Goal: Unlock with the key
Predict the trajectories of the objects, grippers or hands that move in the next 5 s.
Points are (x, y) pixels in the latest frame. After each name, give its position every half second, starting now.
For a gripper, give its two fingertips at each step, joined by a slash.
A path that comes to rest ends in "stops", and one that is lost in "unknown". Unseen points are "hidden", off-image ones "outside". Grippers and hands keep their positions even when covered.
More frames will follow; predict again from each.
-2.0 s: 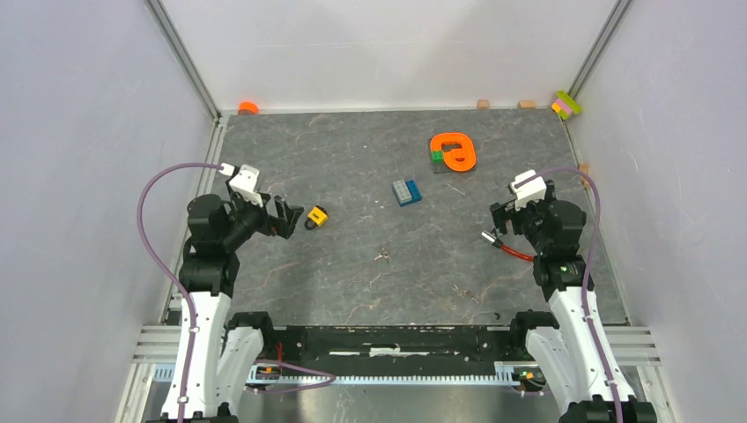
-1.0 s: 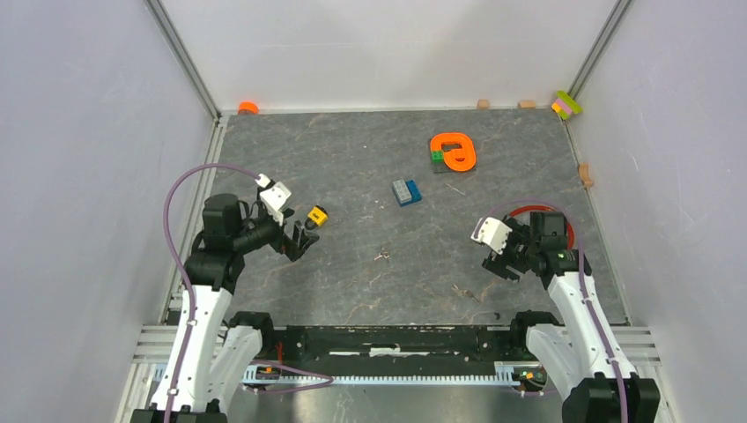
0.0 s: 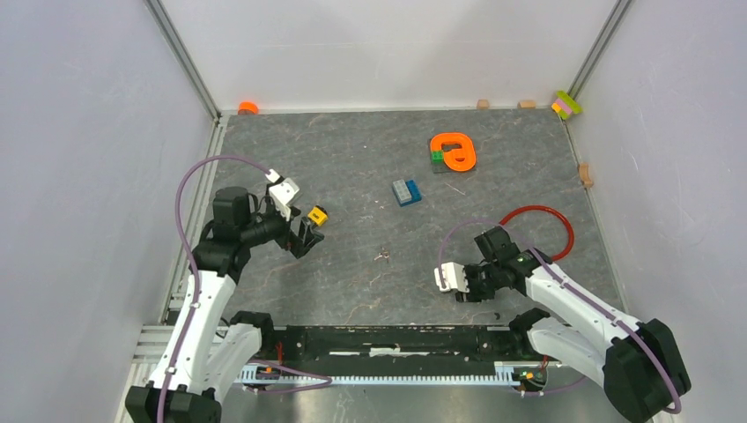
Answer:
yellow padlock: (316, 217) (316, 217) (316, 217) hidden hidden hidden (350, 226) (367, 230) stops
robot's left gripper: (301, 212)/(322, 234) (305, 214)/(326, 237) (318, 210)/(337, 232) (295, 211)/(317, 230) (305, 207)/(323, 226) (317, 215)/(325, 225) (352, 216)/(357, 229) (368, 224)/(373, 238) (364, 218)/(370, 232) stops
robot's right gripper: (463, 299)/(460, 287) (464, 293)/(464, 291) (450, 272)/(450, 272) (446, 269)/(446, 268) (448, 278)/(447, 265) (447, 276)/(448, 257) (398, 229)/(406, 206) (374, 223)/(378, 205) (372, 227)/(375, 214) stops

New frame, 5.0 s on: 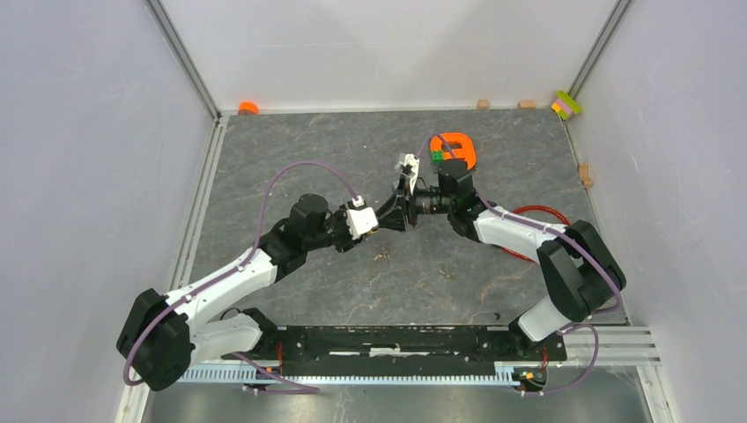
robot's left gripper: (363, 218)/(369, 233) (363, 218)/(369, 233) (363, 222)/(369, 238) (366, 226)/(371, 241) (368, 232)/(372, 247) (370, 236)/(373, 251) (361, 222)/(367, 237) (363, 219)/(369, 234) (365, 219)/(370, 234) stops
robot's right gripper: (374, 223)/(376, 213) (373, 225)/(375, 217) (375, 217)/(375, 217) (383, 223)/(384, 210) (384, 246)/(383, 233) (383, 245)/(383, 226) (382, 228)/(388, 210) (374, 229)/(379, 218) (373, 225)/(375, 218) stops

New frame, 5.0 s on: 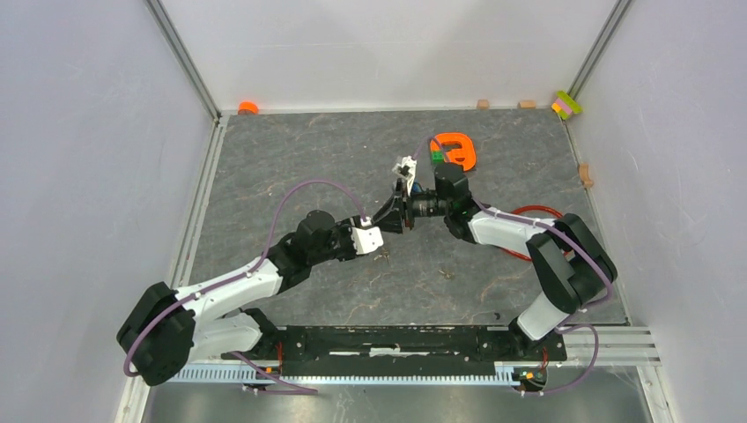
robot's left gripper: (363, 225)/(368, 240) (365, 226)/(369, 241) (365, 227)/(370, 242) (364, 226)/(369, 241) (362, 225)/(367, 240) (363, 228)/(368, 243) (371, 234)/(375, 247) stops
robot's right gripper: (372, 226)/(374, 217) (375, 224)/(379, 215) (370, 227)/(372, 222) (370, 231)/(373, 220) (374, 227)/(374, 227) (374, 236)/(376, 226) (382, 225)/(383, 213) (386, 238)/(387, 224) (383, 241)/(384, 227) stops

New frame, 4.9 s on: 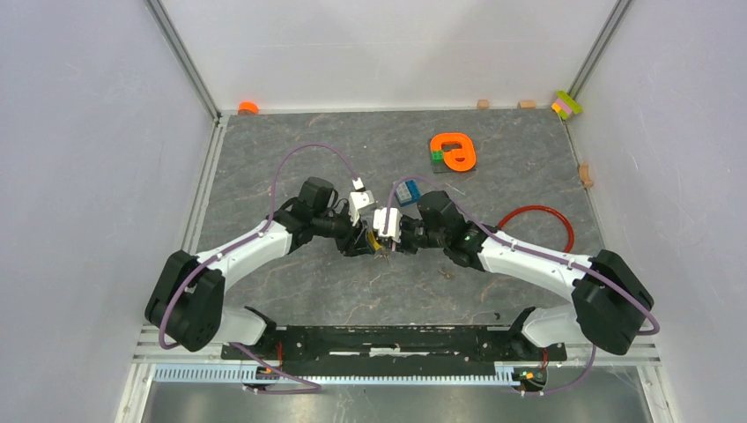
robot's left gripper: (371, 239)/(375, 250) (371, 239)/(375, 251) (371, 239)/(375, 251) (370, 239)/(375, 251) (370, 239)/(374, 251) (371, 240)/(375, 251) (371, 240)/(375, 252) (370, 240)/(374, 251) (370, 240)/(374, 251) (374, 230)/(378, 241) (377, 223)/(381, 235)
robot's right gripper: (381, 242)/(382, 232) (381, 241)/(382, 231) (381, 241)/(382, 232) (382, 242)/(382, 234) (382, 242)/(382, 234) (381, 241)/(382, 233) (380, 240)/(381, 233) (379, 239)/(379, 235) (380, 236)/(381, 234) (387, 224)/(387, 222) (391, 217)/(393, 213)

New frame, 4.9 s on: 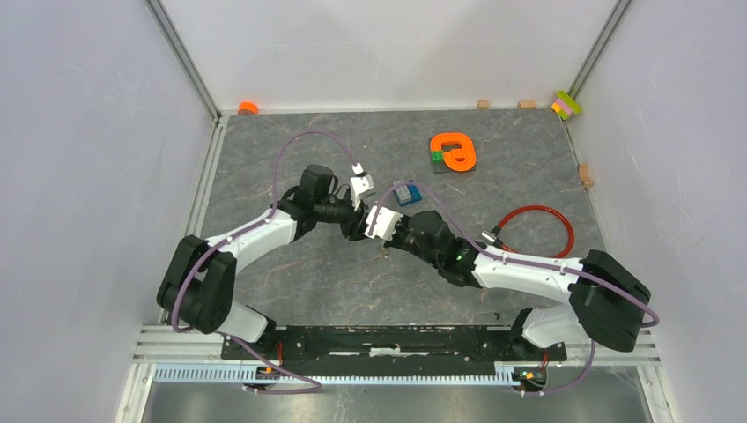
yellow padlock: hidden (381, 249) (378, 251) (377, 250) (374, 254) (373, 258) (351, 253) (337, 246) (335, 240) stops
small metal keys: hidden (446, 273) (446, 273) (446, 273) (446, 273) (446, 273) (446, 273) hidden hidden hidden (419, 236)
robot's left gripper: (377, 224)/(381, 236) (377, 245)/(380, 256) (375, 251)/(377, 262) (374, 249)/(377, 260) (372, 252)/(374, 264) (376, 254)/(376, 268) (346, 242)/(346, 256) (333, 240)/(333, 253) (335, 234)/(335, 247) (329, 218)/(333, 247) (350, 199)/(362, 227)
robot's right gripper: (390, 217)/(392, 214) (421, 192)/(424, 188) (406, 215)/(417, 192) (389, 254)/(389, 228) (388, 243)/(392, 224) (383, 236)/(387, 218) (406, 231)/(413, 205) (442, 271)/(442, 246) (449, 278)/(447, 259) (445, 267)/(445, 267) (435, 256)/(435, 256)

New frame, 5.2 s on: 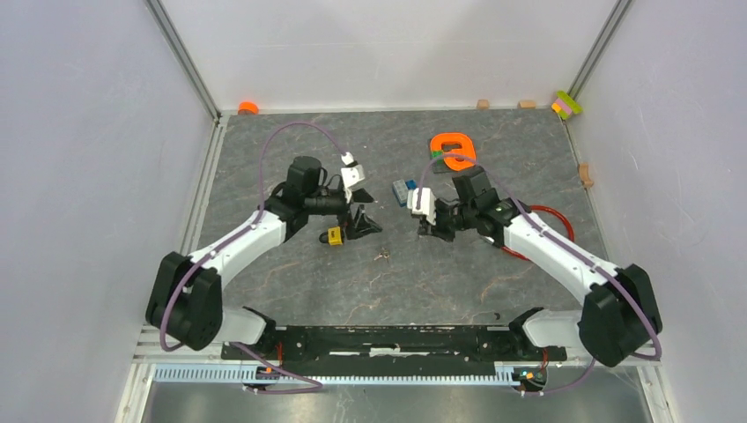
small metal keys: (419, 236) (404, 219) (402, 222) (403, 224) (403, 226) (404, 228) (401, 220) (397, 228) (395, 229) (395, 227) (398, 223)
robot's left gripper: (374, 202)/(382, 228) (409, 213)/(409, 229) (403, 218)/(402, 234) (403, 221)/(401, 234) (405, 231)/(404, 232) (402, 231)/(402, 231) (398, 225)/(398, 225) (395, 232)/(395, 232) (395, 232)/(395, 232) (394, 229)/(395, 235) (394, 217)/(396, 231)
robot's right gripper: (419, 231)/(419, 231) (398, 212)/(398, 212) (401, 217)/(401, 217) (402, 219)/(402, 219) (402, 218)/(402, 218) (408, 225)/(408, 219) (410, 233)/(410, 211) (395, 229)/(395, 221) (393, 224)/(393, 224) (395, 225)/(395, 225) (402, 214)/(402, 214)

